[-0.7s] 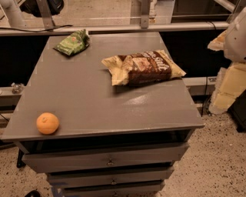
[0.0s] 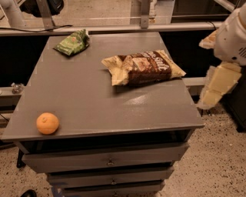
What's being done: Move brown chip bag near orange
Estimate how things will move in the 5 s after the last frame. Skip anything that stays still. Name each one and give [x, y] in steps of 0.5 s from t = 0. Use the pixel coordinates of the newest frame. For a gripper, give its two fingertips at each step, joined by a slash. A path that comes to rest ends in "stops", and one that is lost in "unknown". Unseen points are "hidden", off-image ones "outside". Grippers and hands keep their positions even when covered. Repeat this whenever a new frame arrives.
brown chip bag: [143, 68] [143, 68] [143, 68] [143, 67] [144, 65] [145, 61] [150, 61] [153, 66] [153, 76] [140, 91] [123, 98]
robot gripper: [201, 106]/[201, 45] [173, 93]/[176, 39] [153, 86]/[159, 38] [141, 81]/[147, 42] [137, 74]/[142, 51] [140, 66]/[144, 52] [145, 64]/[149, 53] [149, 68]/[153, 56] [150, 80]/[153, 65] [137, 94]/[139, 79] [120, 102]/[123, 85]

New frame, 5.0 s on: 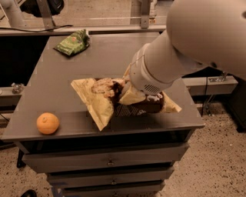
brown chip bag: [123, 98] [114, 99] [108, 100] [103, 100] stops
robot gripper: [120, 102]/[123, 85] [111, 102]/[114, 87] [104, 103]/[107, 87] [98, 104]/[101, 88] [95, 109]/[99, 85] [96, 116]/[100, 79] [101, 123]/[105, 71] [116, 121]/[118, 62] [150, 103]/[149, 49] [183, 86]/[178, 35] [204, 76]/[199, 23]

